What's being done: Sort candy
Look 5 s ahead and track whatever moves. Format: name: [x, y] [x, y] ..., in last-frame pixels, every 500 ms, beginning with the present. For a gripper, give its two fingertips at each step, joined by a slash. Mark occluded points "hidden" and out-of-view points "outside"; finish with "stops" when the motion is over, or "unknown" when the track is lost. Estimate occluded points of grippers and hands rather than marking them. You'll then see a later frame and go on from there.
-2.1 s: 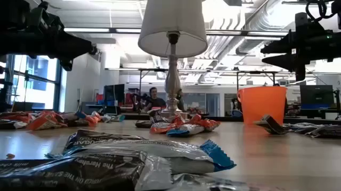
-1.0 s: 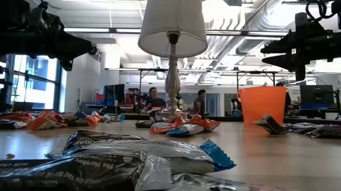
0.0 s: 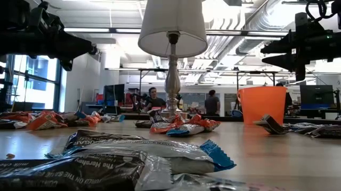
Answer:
robot's right gripper: [260, 52]/[261, 60] [260, 52]/[261, 60] [260, 52]/[261, 60] [260, 52]/[261, 60] [260, 52]/[261, 60] [260, 52]/[262, 61] [264, 45]/[261, 54] [266, 45]/[262, 53] [273, 53]/[270, 62] [304, 80]/[303, 85] [308, 97]/[300, 98]

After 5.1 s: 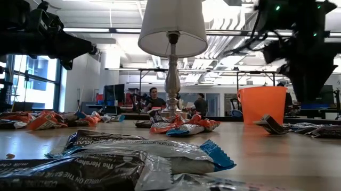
silver and blue wrapped candy: [302, 127] [302, 127] [305, 124] [307, 123] [308, 108] [284, 73] hidden hidden hidden hidden hidden
robot's right gripper: [307, 103]/[299, 104] [303, 121]/[292, 119] [308, 134]/[297, 132] [310, 130]/[309, 130] [321, 117]/[320, 117] [272, 69]/[272, 68] [265, 67]/[265, 66] [264, 73]/[268, 71] [289, 66]/[295, 65] outside outside

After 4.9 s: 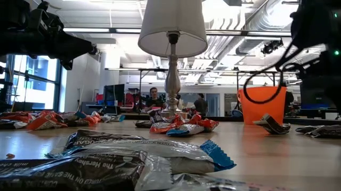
silver and blue wrapped candy: hidden hidden hidden hidden [278, 79] [274, 58] hidden hidden hidden hidden hidden
robot's right gripper: outside outside outside [330, 116]/[331, 116] [262, 77]/[263, 77] [269, 61]/[270, 61] [261, 77]/[261, 77] [256, 78]/[262, 78] [279, 71]/[289, 73] [303, 95]/[309, 97] [313, 108]/[316, 110]

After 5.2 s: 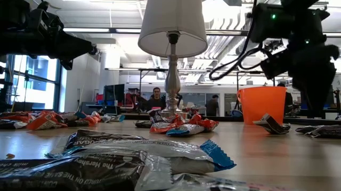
dark brown wrapped candy: [314, 130] [311, 128] [309, 127] [311, 123] [306, 83] hidden hidden hidden hidden hidden hidden
robot's right gripper: [317, 115]/[314, 117] [320, 133]/[309, 130] [308, 133]/[305, 132] [318, 130]/[318, 130] [310, 89]/[310, 89] outside outside outside outside outside [339, 124]/[329, 122]

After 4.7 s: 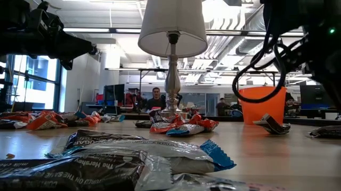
robot's right gripper: outside [336, 129]/[325, 127] [336, 138]/[329, 136] [335, 129]/[335, 129] [316, 43]/[317, 43] outside outside outside [330, 45]/[332, 45] outside/[338, 99] [339, 122]/[335, 120]

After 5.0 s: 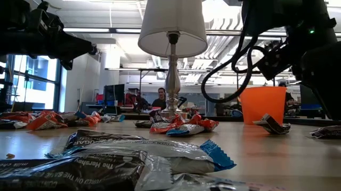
dark brown wrapped candy: [328, 133] [328, 133] [328, 132] [323, 106] hidden hidden hidden hidden hidden hidden hidden
robot's right gripper: [339, 122]/[335, 120] outside outside [327, 115]/[327, 115] outside outside outside [308, 39]/[309, 42] [271, 66]/[269, 66] [292, 117]/[287, 116] [280, 126]/[274, 125]

